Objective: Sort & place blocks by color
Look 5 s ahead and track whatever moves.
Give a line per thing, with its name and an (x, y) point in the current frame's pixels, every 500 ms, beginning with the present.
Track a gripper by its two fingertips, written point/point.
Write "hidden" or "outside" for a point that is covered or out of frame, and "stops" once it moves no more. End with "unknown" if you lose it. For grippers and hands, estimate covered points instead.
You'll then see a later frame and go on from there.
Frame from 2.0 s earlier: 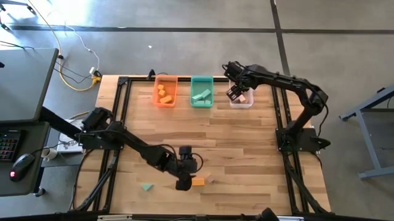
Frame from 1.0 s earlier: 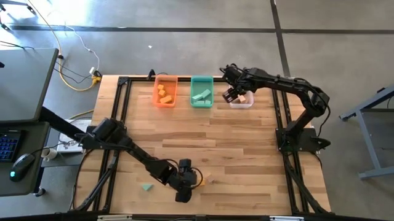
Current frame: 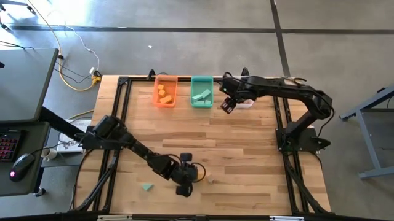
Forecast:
orange rectangular block: (198, 177) (189, 150) (170, 107) (167, 91) (170, 86) stops
robot's left gripper: (195, 173)/(194, 178) (185, 148)/(185, 152) (170, 114)/(172, 118) (161, 95)/(164, 98) (162, 91)/(165, 94) (158, 92)/(163, 98) (152, 110)/(157, 117) (145, 134)/(150, 140) (140, 153)/(145, 159) (143, 172)/(145, 181) (145, 181)/(144, 191)
robot's right gripper: (229, 101)/(235, 96) (226, 112)/(231, 106) (224, 121)/(228, 115) (222, 126)/(226, 119) (221, 126)/(225, 120) stops

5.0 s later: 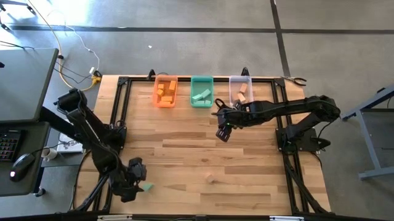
green triangular block: (147, 187) (147, 187) (147, 187) (147, 187) (153, 184) (164, 182) (175, 181) (183, 179) (188, 175) (193, 171) (196, 160)
robot's left gripper: (145, 181)/(144, 191) (145, 182)/(143, 192) (146, 182)/(144, 191) (148, 183)/(147, 189) (152, 183)/(152, 184) (161, 183)/(161, 183) (173, 183)/(172, 184) (183, 181)/(183, 182) (190, 177)/(189, 178) (194, 174)/(193, 175) (195, 169)/(195, 170)
robot's right gripper: (219, 126)/(223, 119) (219, 126)/(223, 119) (219, 126)/(223, 119) (219, 126)/(223, 119) (216, 128)/(220, 121) (215, 144)/(216, 136) (209, 167)/(206, 158) (202, 172)/(196, 162) (200, 176)/(193, 167) (198, 176)/(191, 167) (197, 171)/(194, 167)

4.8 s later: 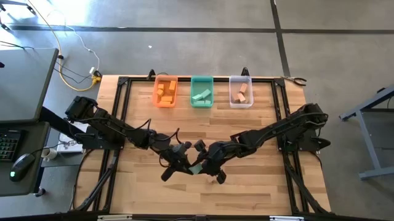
green triangular block: (196, 169) (196, 146) (197, 123) (197, 101) (199, 96) (202, 91) (203, 94) stops
robot's left gripper: (195, 172)/(194, 172) (197, 163)/(196, 166) (197, 137)/(197, 143) (192, 133)/(193, 139) (186, 130)/(188, 136) (184, 131)/(186, 137) (184, 131)/(185, 137) (182, 131)/(183, 137) stops
robot's right gripper: (196, 172)/(192, 167) (196, 165)/(194, 160) (196, 140)/(195, 135) (200, 104)/(201, 100) (200, 90)/(202, 86) (200, 93)/(202, 91) (200, 97)/(205, 92) (202, 115)/(206, 108) (207, 150)/(208, 141) (214, 175)/(210, 165) (212, 181)/(206, 171)

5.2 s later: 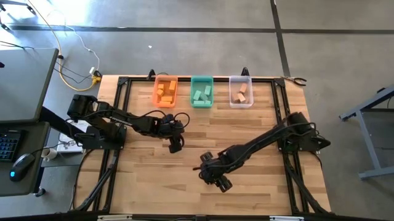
robot's left gripper: (180, 132)/(182, 137) (180, 132)/(182, 137) (180, 132)/(182, 137) (185, 135)/(185, 141) (183, 124)/(183, 131) (169, 118)/(169, 125) (161, 124)/(160, 130) (158, 127)/(158, 133) (158, 126)/(157, 133) (158, 123)/(158, 130) (158, 123)/(158, 130)
robot's right gripper: (211, 182)/(206, 172) (212, 184)/(207, 175) (211, 180)/(209, 177) (211, 151)/(210, 147) (219, 111)/(220, 107) (234, 90)/(237, 87) (237, 95)/(240, 92) (236, 95)/(243, 89) (226, 97)/(231, 89) (229, 121)/(232, 111) (235, 131)/(235, 122)

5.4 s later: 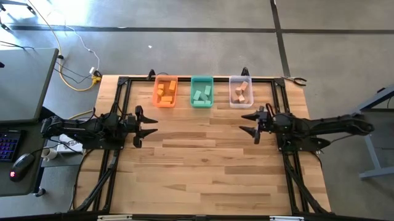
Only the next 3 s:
robot's right gripper: (239, 126)/(241, 117) (243, 116)/(247, 109) (243, 120)/(248, 111) stops

